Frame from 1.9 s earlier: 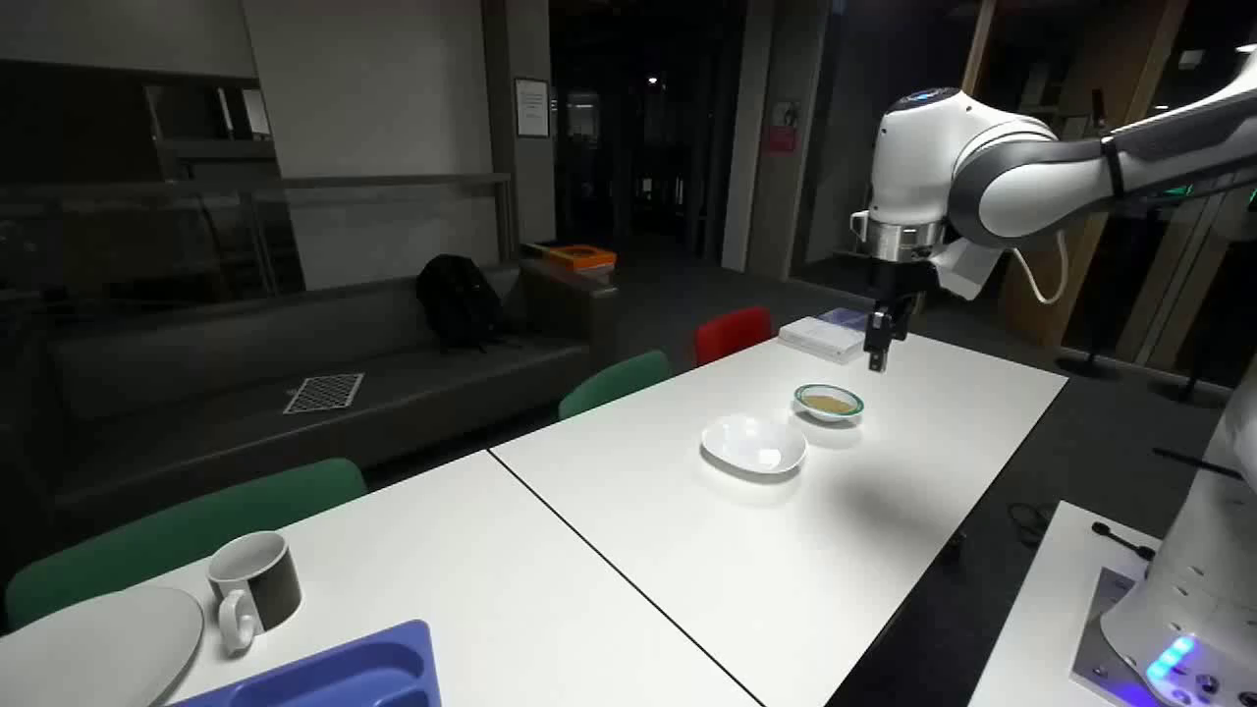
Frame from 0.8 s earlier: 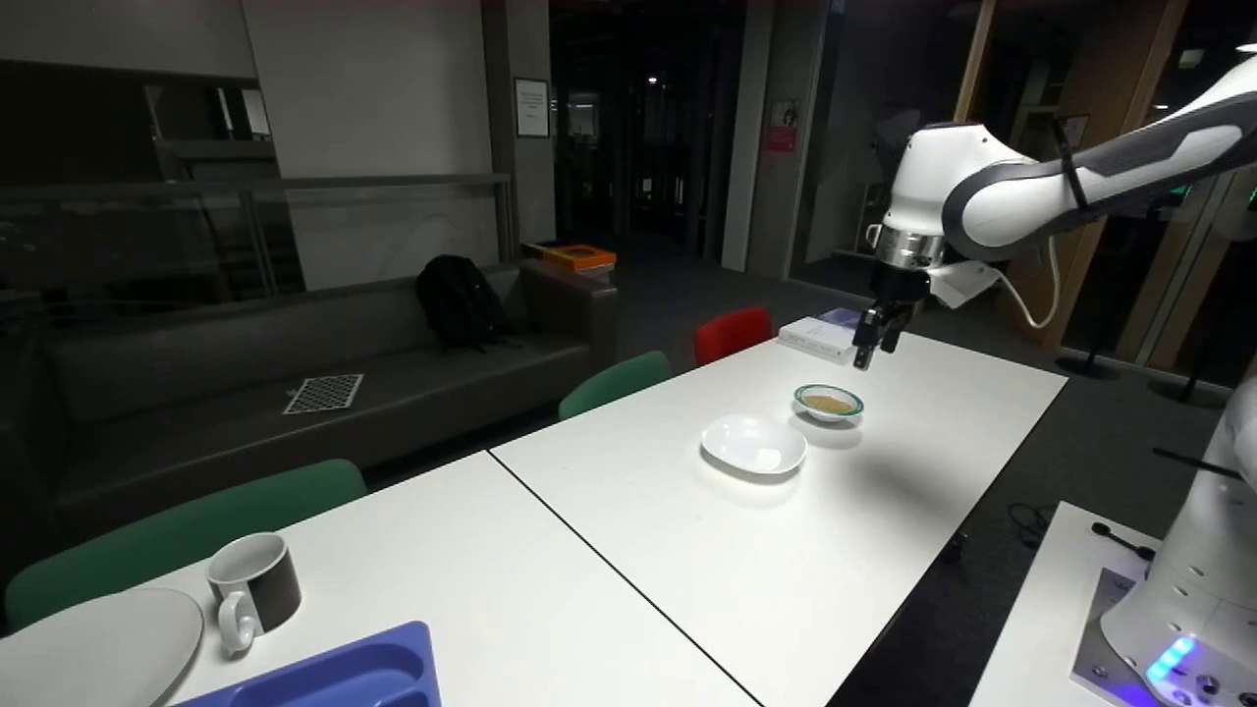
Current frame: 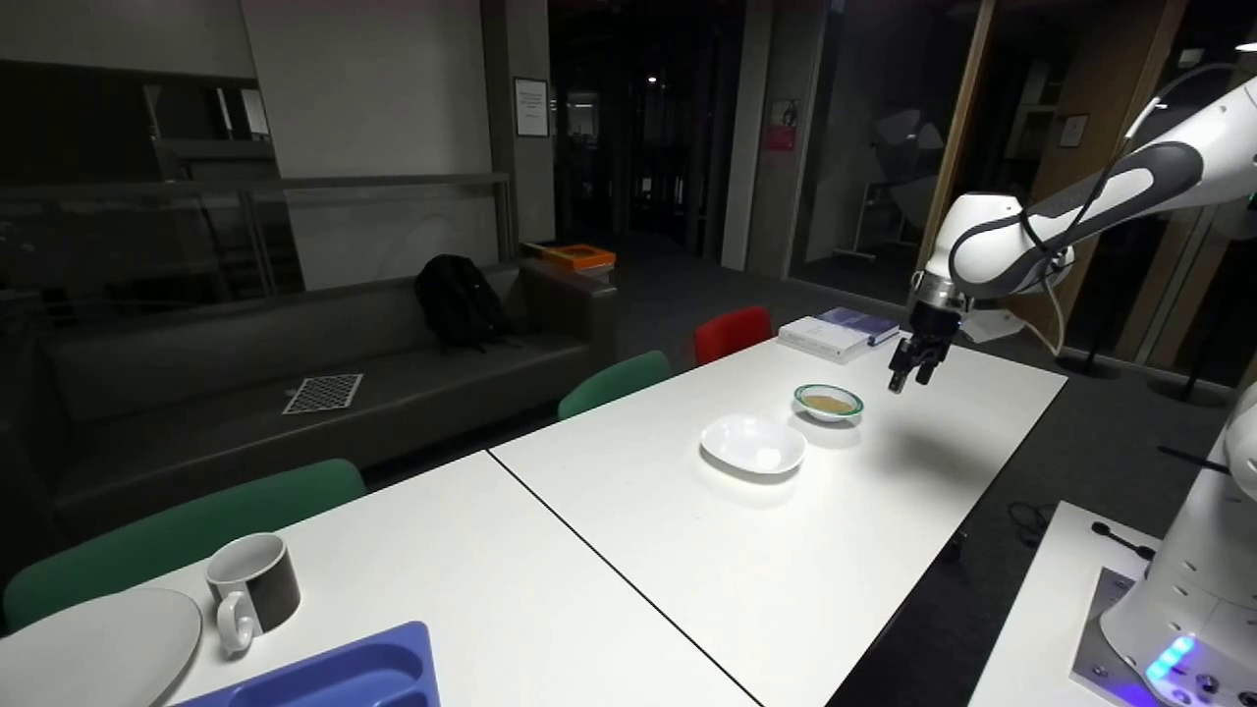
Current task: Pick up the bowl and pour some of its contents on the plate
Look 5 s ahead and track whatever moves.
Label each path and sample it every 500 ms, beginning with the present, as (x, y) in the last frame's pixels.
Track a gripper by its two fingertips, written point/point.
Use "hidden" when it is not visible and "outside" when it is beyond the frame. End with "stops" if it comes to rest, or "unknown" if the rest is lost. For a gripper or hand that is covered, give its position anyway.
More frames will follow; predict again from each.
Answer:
gripper: (919, 382)/(894, 391) (919, 382)/(892, 390) (928, 375)/(898, 371) (914, 368)/(891, 363) (907, 370)/(887, 366) (905, 370)/(886, 366) (905, 370)/(886, 366) (905, 370)/(886, 366) (901, 374)/(882, 370) (889, 373)/(869, 366) (879, 372)/(860, 363)

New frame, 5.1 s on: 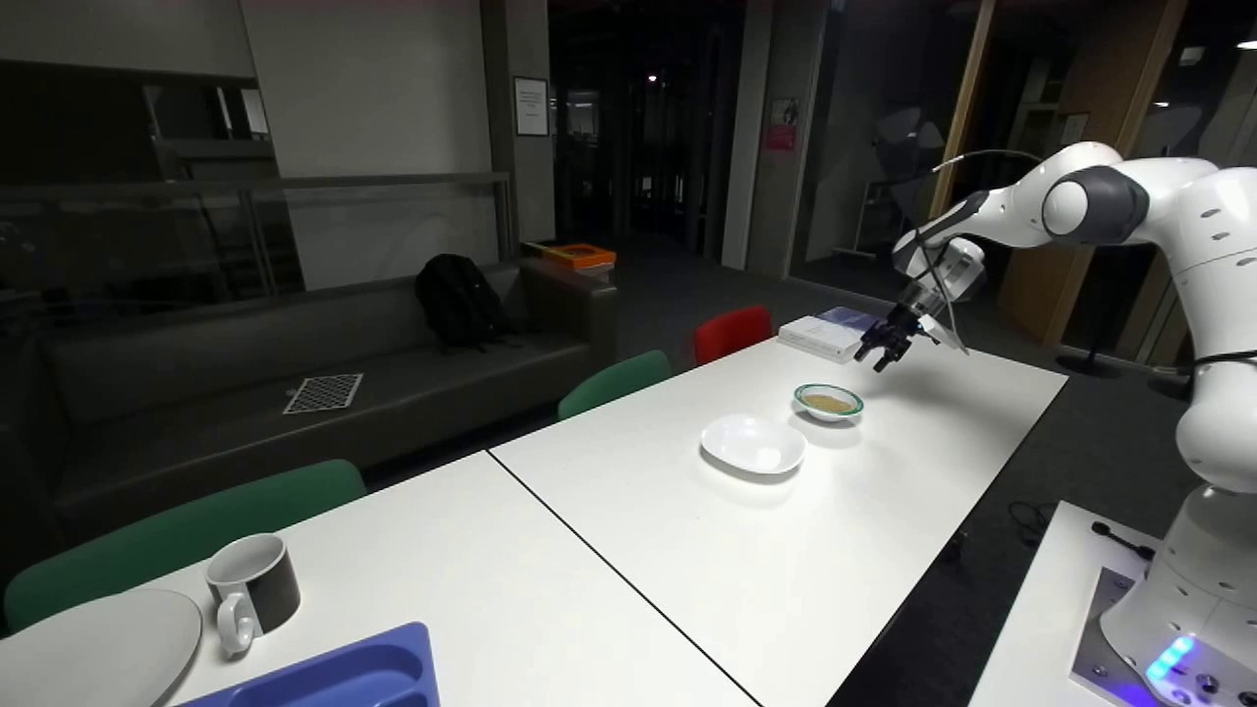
gripper: (878, 372)/(859, 363) (868, 381)/(851, 371) (861, 388)/(843, 378) (858, 396)/(841, 386) (858, 399)/(844, 385) stops

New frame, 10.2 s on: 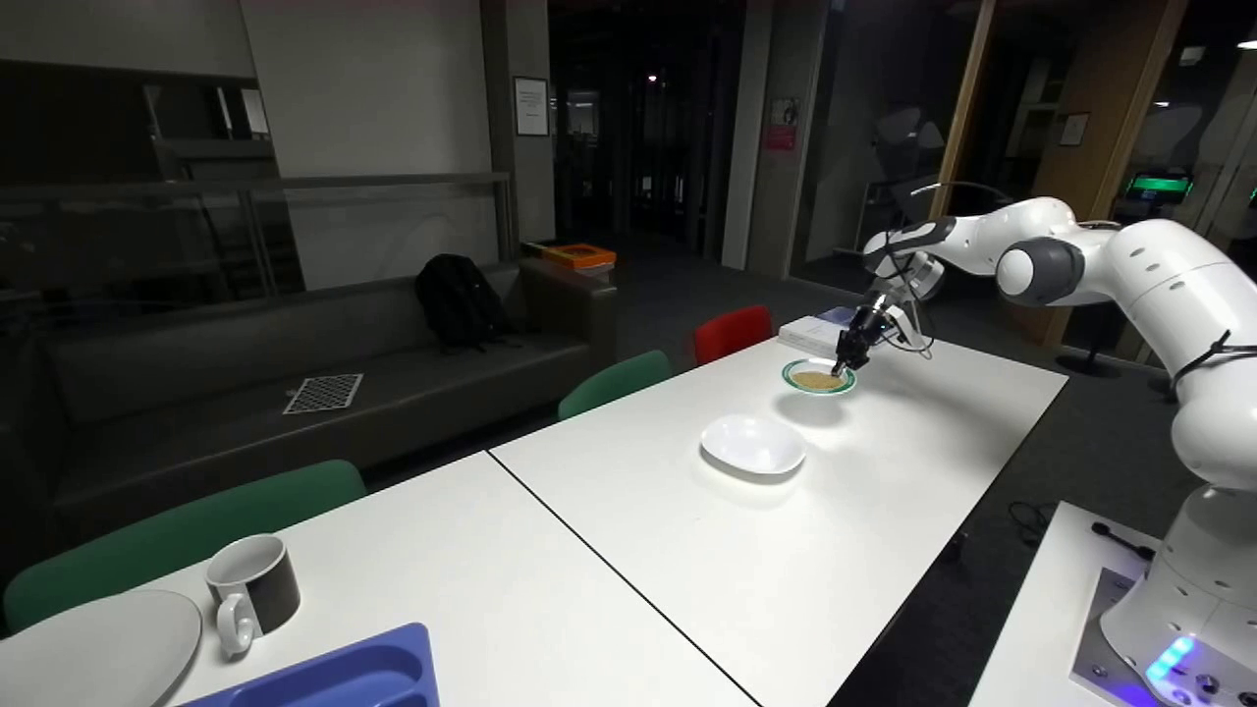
green-rimmed white bowl: (819, 379) (812, 367) (798, 372) (788, 382) (793, 391) (799, 397) stops
tan grains: (817, 381) (810, 369) (796, 375) (788, 385) (793, 395) (798, 401) stops
gripper: (839, 381)/(836, 378) (833, 369)/(829, 366) (818, 374)/(815, 370) (811, 382)/(807, 379) (818, 390)/(814, 387) (823, 394)/(819, 392) (824, 389)/(820, 387) (828, 386)/(823, 384) stops

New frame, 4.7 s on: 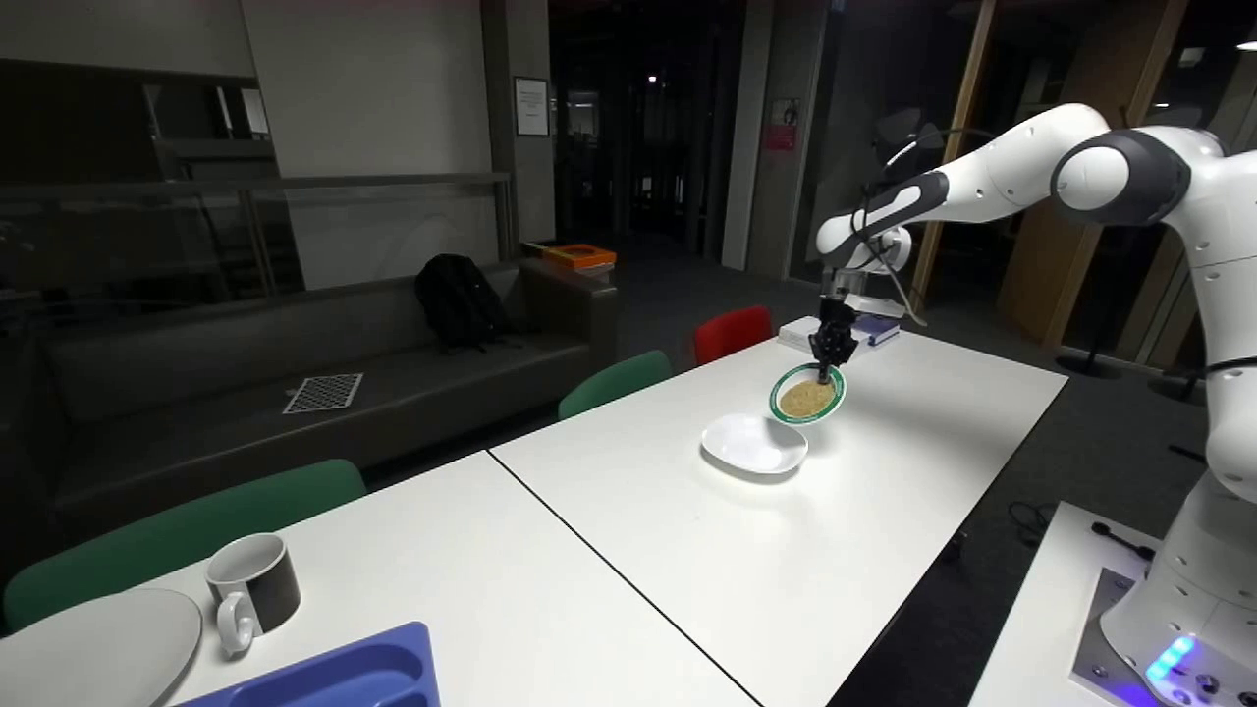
tan grains: (807, 399) (807, 399) (803, 399) (799, 399) (796, 400) (794, 404) (790, 410) (781, 420) (776, 427) stops

